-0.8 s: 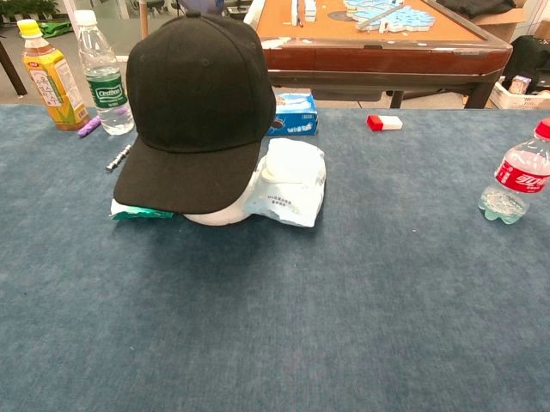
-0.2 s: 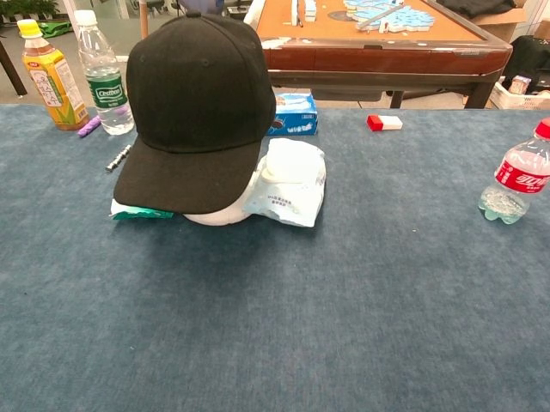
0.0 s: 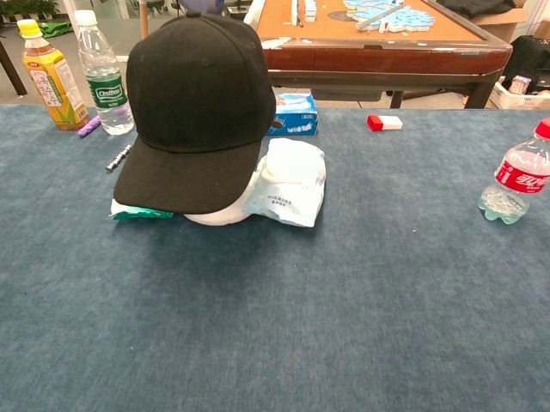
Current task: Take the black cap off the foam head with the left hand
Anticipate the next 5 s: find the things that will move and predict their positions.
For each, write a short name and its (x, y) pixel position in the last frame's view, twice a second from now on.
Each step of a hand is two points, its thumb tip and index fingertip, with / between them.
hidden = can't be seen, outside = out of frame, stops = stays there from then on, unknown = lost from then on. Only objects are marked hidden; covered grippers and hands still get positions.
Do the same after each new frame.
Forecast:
black baseball cap: (196, 112) (196, 112) (196, 112) (196, 112) (197, 107) (200, 98) (200, 91) (199, 86) (196, 78) (188, 64) (183, 51)
left robot hand: outside (46, 241)/(9, 207) (110, 236)/(84, 203) (160, 233)/(139, 202) (180, 214)/(155, 183) (175, 186)/(165, 144) (170, 168)/(171, 128) (166, 156)/(167, 130) (159, 138)/(164, 124) (151, 96)/(153, 84) (158, 40)/(158, 32)

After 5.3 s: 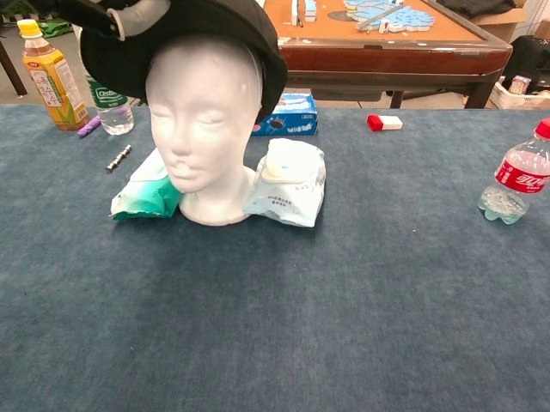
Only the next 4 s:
black baseball cap: (184, 45) (192, 37) (202, 25) (186, 15) (110, 35) (84, 73) (73, 108) (64, 128) (53, 161)
left robot hand: (168, 3)/(167, 0) outside outside outside outside outside (2, 89)/(9, 73) outside (0, 206)/(13, 145)

